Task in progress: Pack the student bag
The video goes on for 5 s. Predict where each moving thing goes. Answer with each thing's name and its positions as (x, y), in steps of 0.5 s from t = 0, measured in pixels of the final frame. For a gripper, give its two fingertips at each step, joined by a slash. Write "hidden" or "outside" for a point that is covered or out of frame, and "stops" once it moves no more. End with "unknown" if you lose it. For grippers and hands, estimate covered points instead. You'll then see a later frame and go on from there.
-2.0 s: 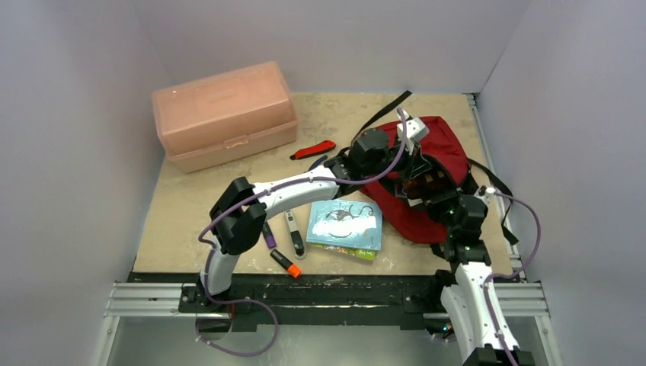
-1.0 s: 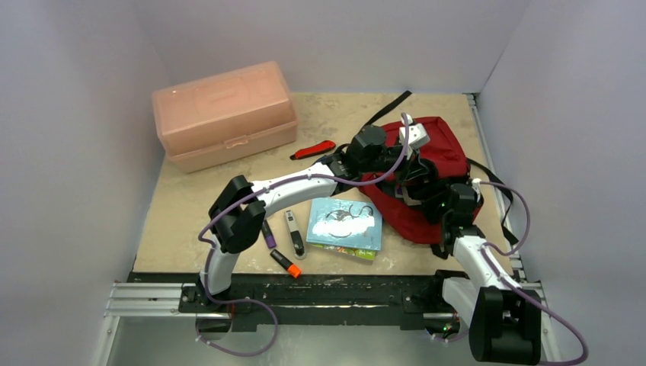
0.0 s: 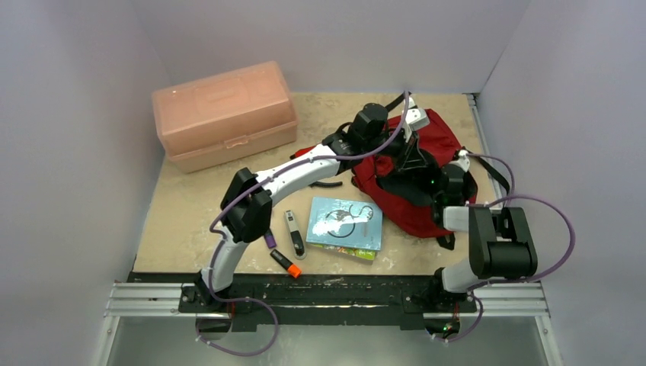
robot's left gripper: (429, 163)/(429, 163) (420, 163)/(420, 163) (417, 162)/(421, 164) (372, 175)/(388, 181) (305, 195)/(327, 197) (301, 207)/(323, 206) (307, 212)/(328, 210) (313, 212)/(332, 210) (314, 199)/(329, 197) (316, 194)/(317, 194) (313, 194)/(313, 194)
robot's right gripper: (404, 161)/(416, 172) (412, 181)/(430, 199) (445, 173)/(468, 193) (389, 176)/(418, 171) (347, 214)/(367, 212) (356, 223)/(377, 228) (364, 224)/(385, 230) (364, 230)/(380, 234) (364, 232)/(375, 235) (362, 232)/(374, 235) (349, 217)/(370, 214)

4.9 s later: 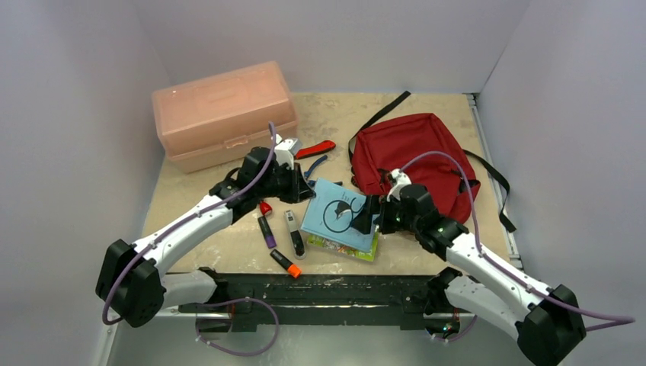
light blue book: (341, 215) (340, 215) (338, 214) (338, 214) (339, 214) (337, 213) (334, 211) (351, 204) (403, 193) (455, 182) (502, 207)
robot's left gripper: (313, 194)/(314, 194) (307, 193)/(307, 193) (305, 195)/(310, 195) (301, 198)/(315, 198) (307, 205)/(317, 204) (308, 206)/(317, 205) (306, 206)/(315, 204) (302, 206)/(310, 204) (297, 173)/(312, 174) (364, 190)/(375, 209) (418, 203)/(418, 224)
robot's right gripper: (351, 223)/(372, 221) (355, 196)/(376, 194) (360, 222)/(377, 224) (365, 220)/(380, 225) (365, 214)/(380, 219) (361, 210)/(370, 216) (358, 207)/(364, 214) (346, 208)/(347, 210) (359, 178)/(361, 179) (453, 181)/(456, 183) (505, 214)/(508, 217)

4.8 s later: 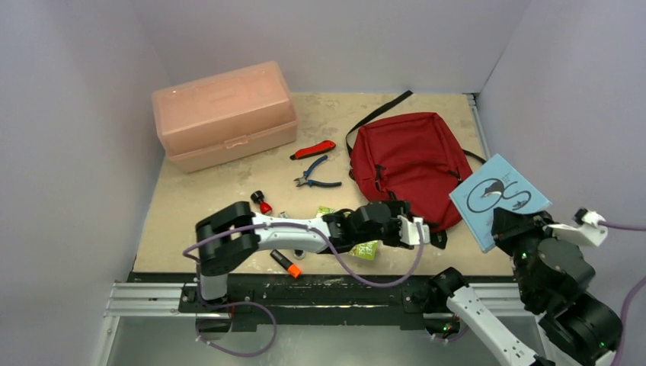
red backpack: (413, 171) (413, 171) (416, 172) (417, 173) (416, 175) (414, 181) (414, 184) (414, 184) (412, 183) stops
light blue book: (500, 201) (506, 220) (485, 224) (449, 208) (429, 192) (430, 186) (423, 182) (418, 179) hidden hidden hidden
robot's left gripper: (406, 206)/(408, 227) (423, 201)/(424, 210) (415, 182)/(415, 182) (415, 158)/(415, 158) (419, 166)/(419, 166) (422, 172)/(422, 172) (421, 173)/(421, 173) (421, 173)/(421, 173) (421, 172)/(421, 172) (418, 169)/(418, 169) (416, 177)/(416, 177)
robot's right gripper: (497, 204)/(500, 207) (504, 224)/(507, 227) (496, 225)/(499, 227) (437, 216)/(440, 218) (431, 195)/(431, 198) (430, 192)/(430, 195) (408, 176)/(414, 197) (404, 198)/(412, 208) (399, 175)/(405, 181) (401, 188)/(416, 204) (443, 188)/(458, 203)

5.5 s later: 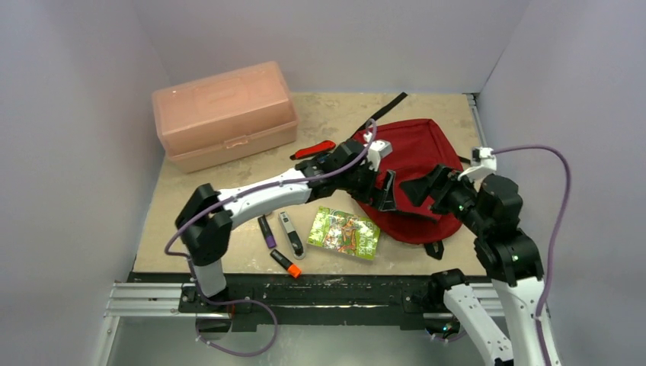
green illustrated book: (344, 234) (344, 234) (344, 234) (344, 234) (343, 228) (339, 225) (341, 221) (345, 216) (348, 211) (348, 201) (347, 190)
robot's left gripper: (374, 196)/(395, 205) (309, 193)/(334, 201) (300, 215)/(324, 219) (314, 223)/(331, 224) (321, 216)/(321, 216) (318, 206)/(319, 206) (313, 201)/(314, 201) (320, 200)/(321, 201) (292, 165)/(319, 172) (310, 179)/(327, 175) (331, 175)/(332, 175)
robot's right gripper: (402, 181)/(424, 186) (354, 219)/(371, 220) (356, 236)/(377, 241) (360, 244)/(376, 248) (359, 242)/(371, 246) (351, 234)/(374, 235) (338, 192)/(357, 188) (333, 216)/(336, 214) (341, 203)/(343, 202) (356, 177)/(355, 178) (354, 178)/(354, 180)

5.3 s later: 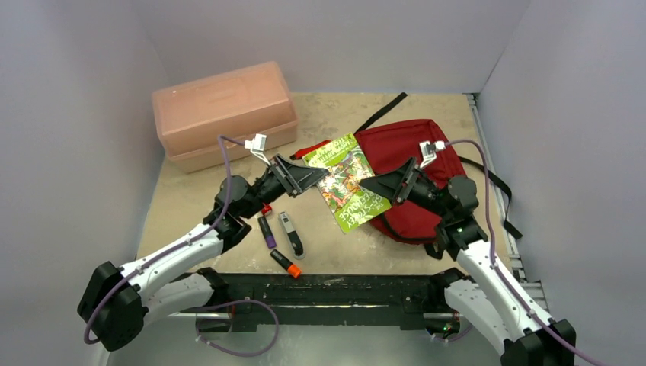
green illustrated book: (346, 183) (349, 156) (360, 160) (457, 174) (486, 191) (499, 205) (485, 214) (433, 214) (419, 201) (418, 191) (415, 183)
robot's left gripper: (325, 169)/(325, 168) (325, 150)/(325, 148) (336, 154)/(336, 153) (335, 183)/(351, 187) (398, 233)/(401, 255) (412, 234)/(411, 244) (413, 211)/(413, 211) (406, 171)/(406, 171) (410, 174)/(410, 174) stops
robot's right gripper: (361, 182)/(361, 187) (363, 187)/(359, 192) (369, 178)/(368, 180) (446, 185)/(451, 189) (491, 212)/(497, 216) (493, 223)/(498, 227) (482, 227)/(487, 231) (426, 230)/(431, 234) (413, 205)/(415, 210) (408, 195)/(409, 200) (409, 183)/(410, 187)

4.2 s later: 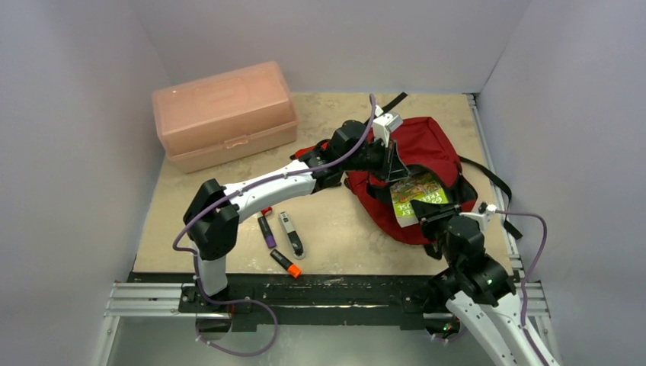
green illustrated book: (419, 197) (416, 186) (414, 182) (411, 177) hidden hidden hidden hidden hidden hidden hidden
robot's left gripper: (411, 174)/(411, 174) (410, 177)/(410, 177) (410, 177)/(410, 177) (410, 179)/(410, 179) (412, 179)/(412, 179) (410, 182)/(410, 182) (409, 186)/(409, 186) (370, 196)/(386, 203) (319, 186)/(335, 189) (314, 196)/(329, 197) (318, 201)/(333, 200)
robot's right gripper: (412, 201)/(414, 206) (413, 191)/(413, 196) (403, 182)/(408, 197) (409, 191)/(412, 197) (403, 172)/(408, 178) (408, 200)/(424, 218) (450, 175)/(475, 191) (408, 175)/(431, 181) (360, 189)/(376, 189) (361, 171)/(366, 171) (359, 174)/(365, 174)

